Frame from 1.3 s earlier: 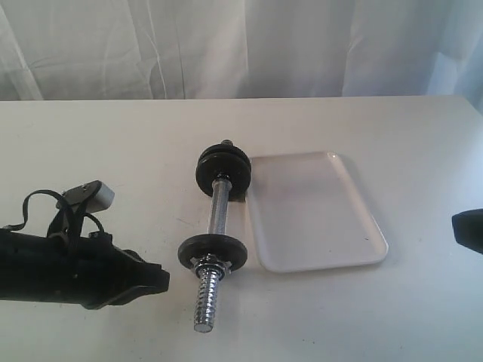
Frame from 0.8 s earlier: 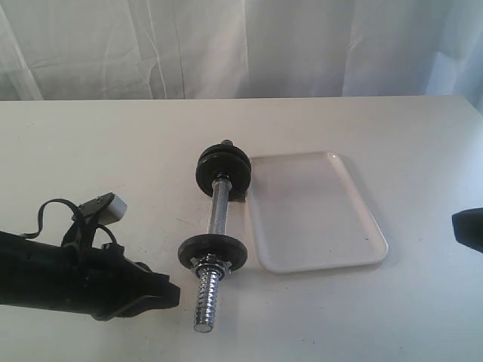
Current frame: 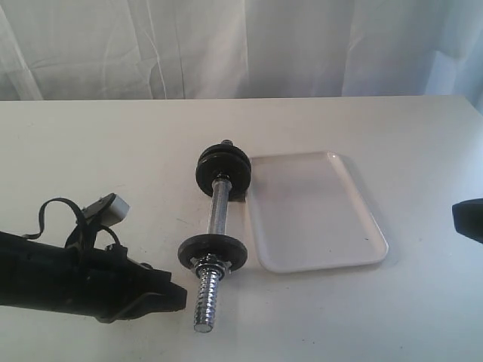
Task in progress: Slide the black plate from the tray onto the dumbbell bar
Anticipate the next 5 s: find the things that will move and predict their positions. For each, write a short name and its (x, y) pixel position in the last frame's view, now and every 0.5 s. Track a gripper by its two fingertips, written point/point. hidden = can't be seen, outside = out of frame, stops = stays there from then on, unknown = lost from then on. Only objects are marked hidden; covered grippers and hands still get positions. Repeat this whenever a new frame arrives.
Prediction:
robot's left gripper: (185, 303)/(187, 303) (188, 306)/(190, 305) (198, 300)/(201, 300) (197, 297)/(200, 297) (159, 204)/(162, 205) (10, 13)/(13, 14) outside outside outside outside outside
robot's right gripper: (453, 218)/(453, 218) (453, 213)/(453, 213) (453, 223)/(453, 223) (454, 223)/(454, 222) (452, 202)/(452, 202) (442, 223)/(442, 223) (448, 219)/(448, 219) outside outside stops

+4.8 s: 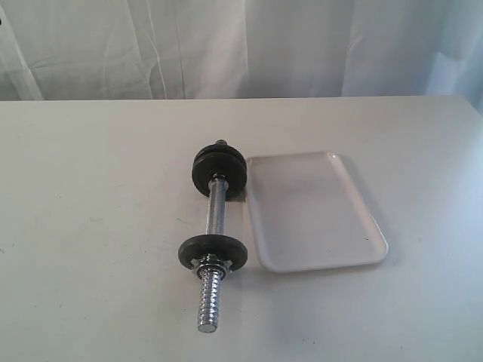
robot's left gripper: outside (3, 26)/(7, 27) (58, 222)/(61, 223) outside outside outside outside stops

